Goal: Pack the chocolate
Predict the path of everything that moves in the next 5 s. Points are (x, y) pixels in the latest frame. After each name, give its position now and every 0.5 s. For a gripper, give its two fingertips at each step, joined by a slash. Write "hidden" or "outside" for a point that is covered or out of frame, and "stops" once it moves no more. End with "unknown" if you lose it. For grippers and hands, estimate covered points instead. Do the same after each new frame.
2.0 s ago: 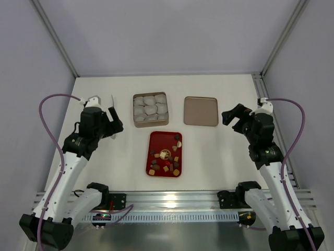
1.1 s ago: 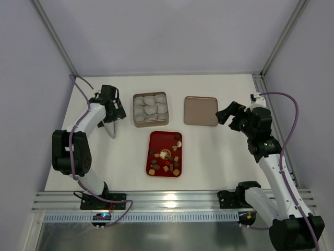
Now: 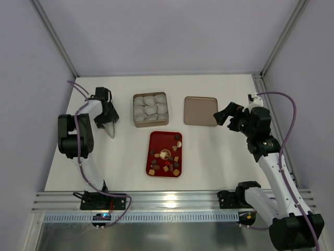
metal tongs: (109, 117) (108, 115) (107, 109) (112, 115) (125, 135) (138, 147) (150, 151) (160, 150) (165, 148) stops
robot's left gripper: (104, 127)/(115, 122) (105, 124)/(113, 121) (104, 118)/(113, 114) (108, 123)/(117, 120) (119, 142)/(127, 142) (131, 154)/(138, 156) (142, 155)/(149, 158) (153, 154)/(160, 157) (158, 152)/(165, 155) stops

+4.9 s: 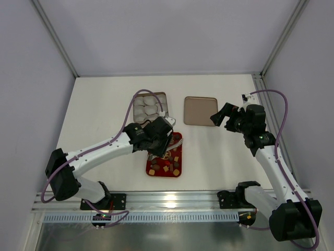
metal tongs: (166, 147) (166, 147) (165, 148) (163, 145) (150, 127) (136, 108) (135, 106) (136, 106) (136, 106) (134, 98) (144, 115)
white oval chocolate: (178, 143) (177, 142) (174, 141) (174, 136) hidden hidden hidden hidden hidden (142, 101) hidden
robot's left gripper: (159, 151)/(165, 154) (159, 152)/(165, 154) (161, 152)/(164, 154) (159, 150)/(162, 152) (148, 134)/(152, 135) (134, 114)/(138, 114) (133, 108)/(137, 108) (135, 109)/(139, 109) (134, 109)/(140, 109) (132, 103)/(138, 103) (141, 120)/(147, 121)

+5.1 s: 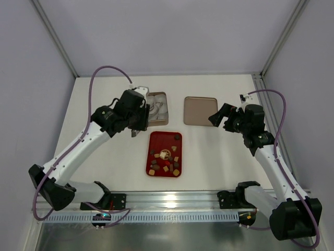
metal tongs: (146, 117) (149, 149) (146, 155) (144, 159) (144, 160) (144, 161) (144, 161) (144, 161) (144, 161) (145, 154) (144, 126)
caramel-coloured chocolate: (157, 155) (157, 155) (157, 155) (157, 155) (157, 155) (157, 155) (157, 155) (156, 155) (156, 153) (157, 146) hidden
robot's left gripper: (141, 123)/(148, 124) (144, 153)/(150, 156) (142, 160)/(148, 163) (139, 162)/(145, 165) (138, 164)/(144, 167) (138, 164)/(144, 167) (139, 165)/(144, 167) (139, 165)/(144, 168) (140, 165)/(143, 167) (143, 158)/(146, 160) (143, 136)/(147, 137)

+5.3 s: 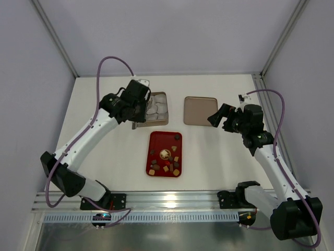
metal tongs: (143, 110) (146, 105) (146, 106) (146, 106) (144, 112) (148, 143) (150, 153) (151, 156) (151, 157) (151, 155) (152, 146)
white square chocolate: (164, 154) (164, 154) (164, 154) (164, 154) (164, 154) (164, 154) (164, 154) (163, 153) (162, 152) (160, 149) (164, 137)
robot's left gripper: (140, 118)/(144, 118) (145, 107)/(148, 108) (144, 108)/(149, 108) (144, 107)/(150, 108) (142, 120)/(148, 122) (142, 149)/(148, 152) (144, 157)/(150, 161) (145, 160)/(151, 163) (146, 161)/(151, 163) (147, 158)/(151, 160) (148, 151)/(152, 154)

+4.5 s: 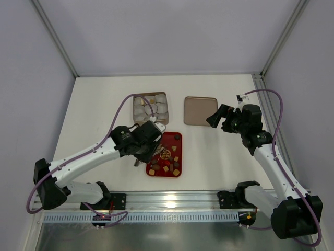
metal tongs: (150, 154) (153, 145) (151, 123) (152, 108) (154, 105) (155, 105) (154, 99) (148, 119) (143, 145) (142, 153) (141, 155)
white square chocolate: (160, 148) (164, 136) (161, 113) hidden hidden hidden (161, 99) stops
robot's left gripper: (147, 158)/(151, 160) (148, 151)/(152, 153) (147, 129)/(151, 130) (149, 109)/(153, 110) (153, 105)/(157, 106) (152, 105)/(158, 106) (151, 102)/(158, 103) (141, 124)/(147, 125) (139, 151)/(145, 154) (136, 157)/(141, 160) (136, 158)/(142, 161)

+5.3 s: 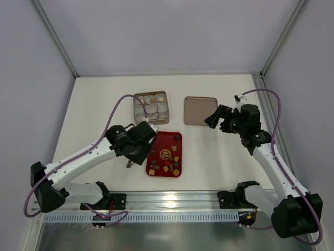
metal tongs: (141, 155) (143, 156) (145, 158) (146, 159) (145, 159) (145, 156) (146, 153) (147, 142) (143, 117) (144, 111) (144, 112)
robot's left gripper: (137, 159)/(142, 162) (138, 160)/(143, 163) (140, 162)/(145, 165) (140, 161)/(146, 165) (140, 162)/(145, 165) (141, 160)/(145, 163) (142, 156)/(145, 158) (143, 146)/(147, 148) (139, 125)/(143, 126) (137, 114)/(141, 115) (136, 115)/(140, 116)

